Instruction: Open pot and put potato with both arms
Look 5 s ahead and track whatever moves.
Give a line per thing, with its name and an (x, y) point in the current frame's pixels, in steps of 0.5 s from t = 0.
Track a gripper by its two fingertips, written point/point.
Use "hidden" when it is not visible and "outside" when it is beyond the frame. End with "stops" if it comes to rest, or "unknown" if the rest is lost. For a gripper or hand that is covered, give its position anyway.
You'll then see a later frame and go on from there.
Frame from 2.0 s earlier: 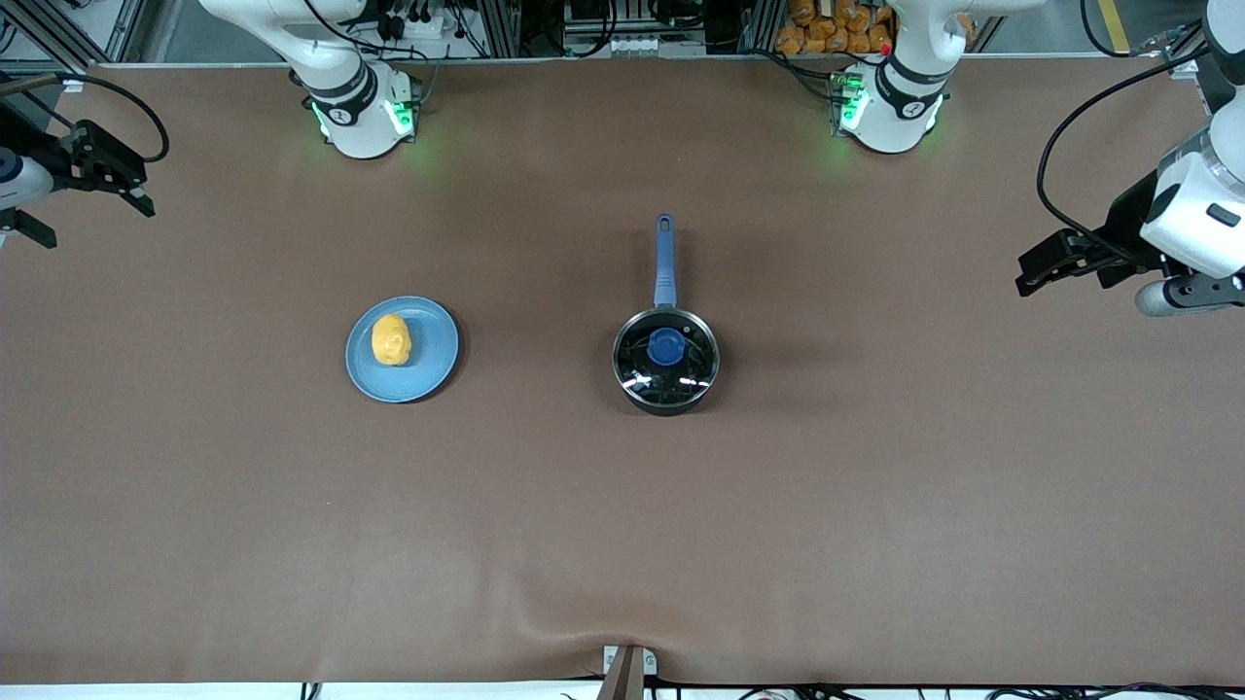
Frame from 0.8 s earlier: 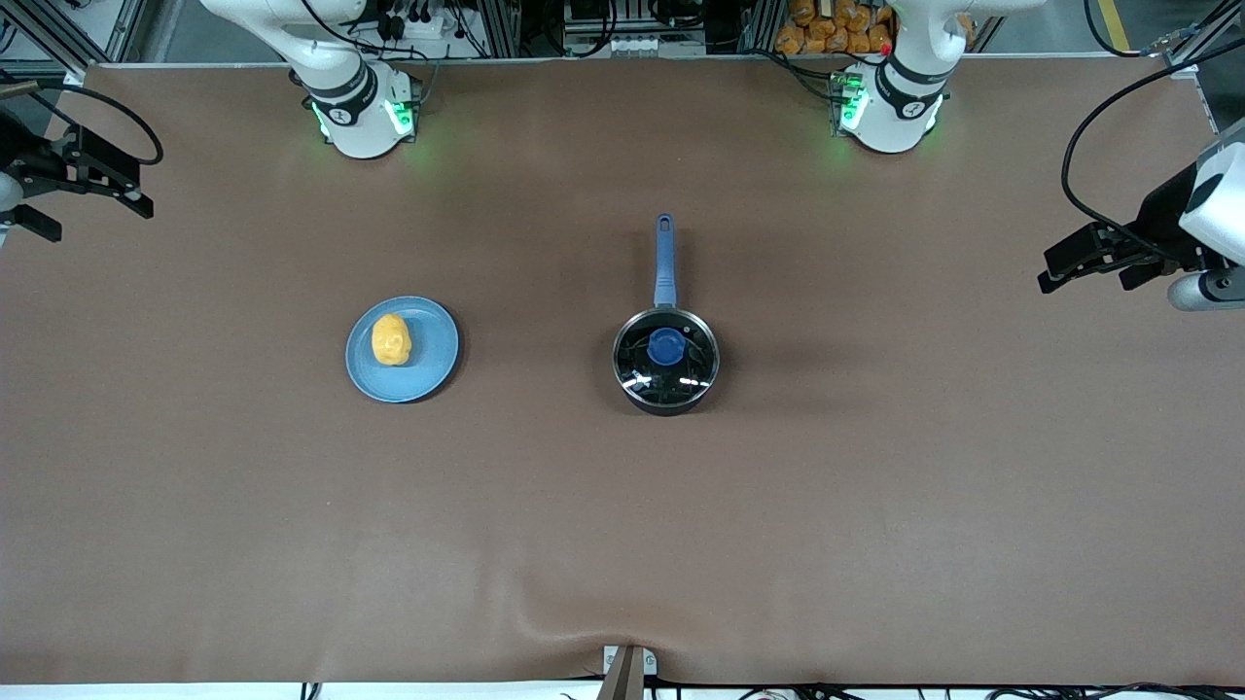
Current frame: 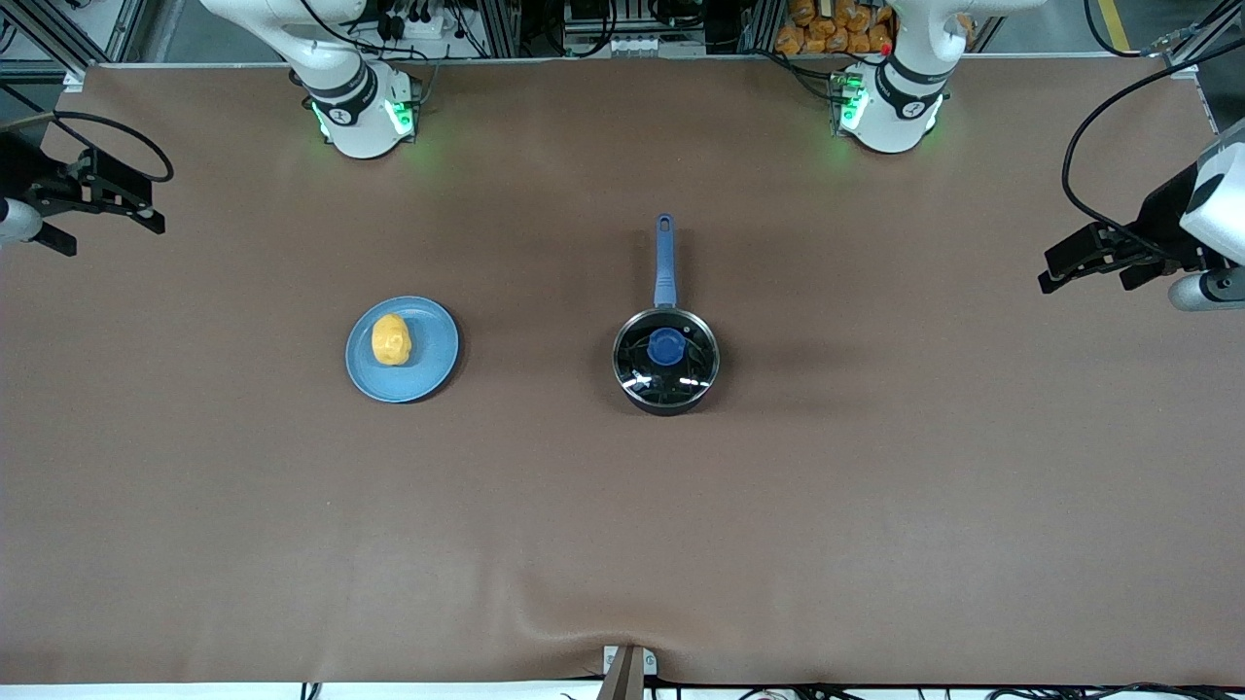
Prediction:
robot's left gripper: (1046, 287)/(1121, 283) (1039, 287)/(1113, 283) (940, 318)/(1010, 315) (754, 334)/(815, 322) (654, 356)/(707, 336) (639, 358)/(689, 339) (632, 352)/(683, 334) (638, 353)/(691, 342) (642, 349)/(694, 338) (651, 346)/(687, 338) (660, 349)/(683, 344)

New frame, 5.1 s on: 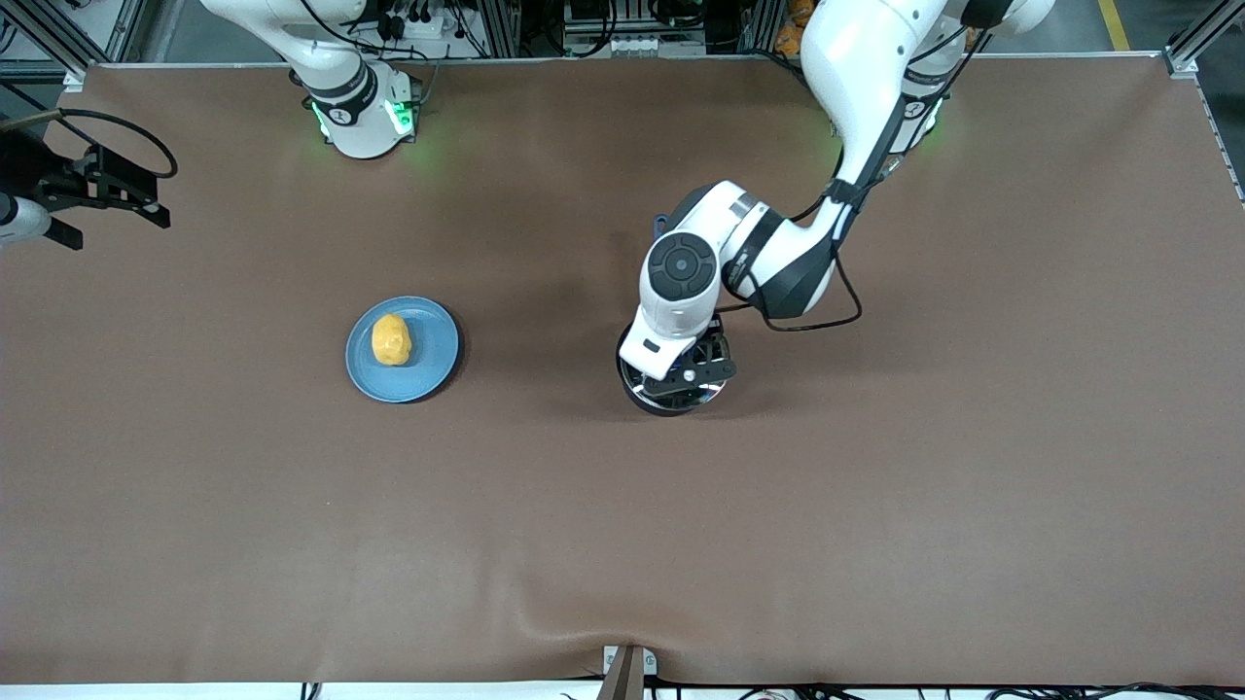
glass lid with blue knob: (675, 360) (803, 342) (931, 324) (983, 334) (1004, 356) (946, 372) (930, 376) (914, 381) stops
yellow potato: (391, 340) (391, 340) (391, 340) (391, 340) (391, 340) (391, 340) (390, 340) (389, 340) (418, 344) (487, 352) (579, 357)
robot's left gripper: (661, 349)/(685, 344) (738, 345)/(765, 338) (915, 309)/(945, 303) (959, 322)/(987, 317) (986, 353)/(1012, 349) (926, 366)/(948, 363) (897, 373)/(919, 372) (897, 374)/(918, 374) (887, 377)/(936, 376) (919, 374)/(975, 372) (991, 324)/(1059, 319)
robot's right gripper: (84, 240)/(165, 220) (99, 259)/(176, 240) (150, 311)/(217, 293) (196, 340)/(256, 323) (280, 350)/(334, 343) (337, 348)/(388, 341) (352, 347)/(399, 342) (366, 347)/(404, 343) (376, 346)/(407, 342) (454, 359)/(490, 358) (581, 375)/(618, 375)

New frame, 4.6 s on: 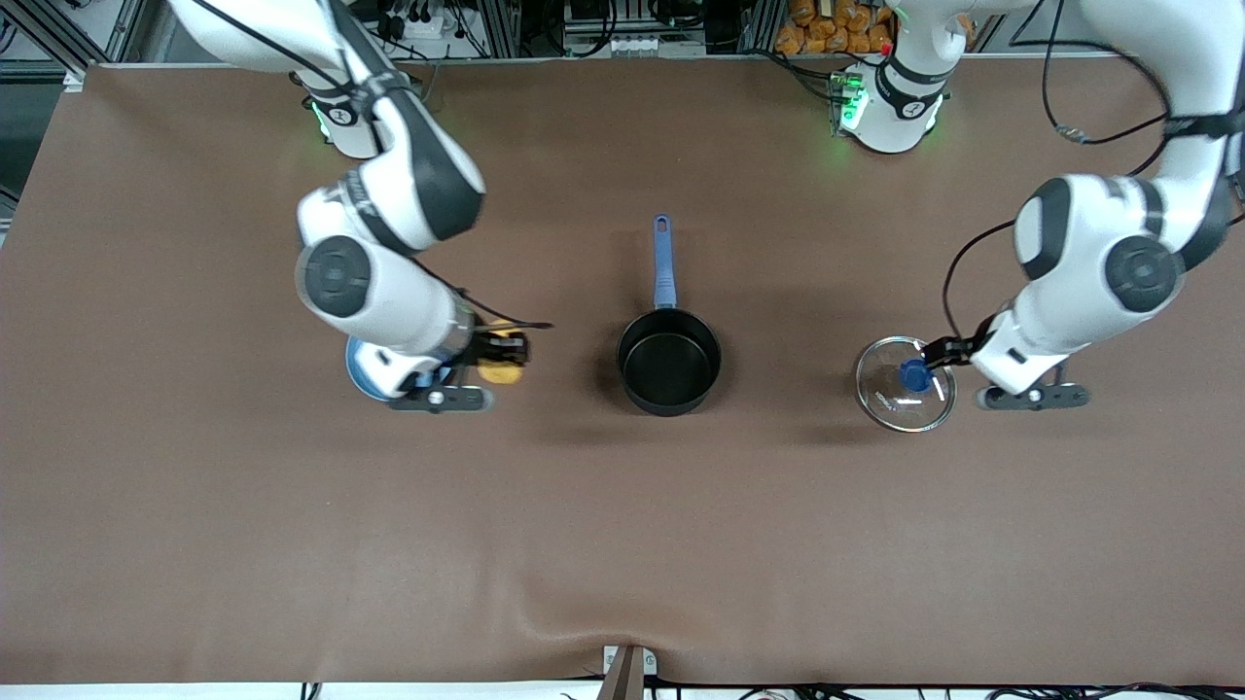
yellow potato: (500, 354) (598, 358) (663, 359) (671, 358) stops
robot's left gripper: (933, 366)/(991, 364) (1007, 310)/(1078, 304) (1058, 238)/(1137, 232) (1068, 238)/(1148, 231) (1075, 237)/(1155, 229) (1077, 239)/(1156, 231) (1079, 243)/(1157, 233) (1062, 248)/(1141, 241) (1047, 264)/(1123, 257) stops
robot's right gripper: (481, 361)/(517, 360) (597, 377)/(634, 376) (647, 365)/(682, 364) (656, 353)/(689, 350) (654, 359)/(686, 357) (650, 361)/(694, 358) (647, 363)/(700, 359) (590, 367)/(653, 368) (380, 389)/(448, 408) (230, 336)/(300, 353) (110, 296)/(192, 305)

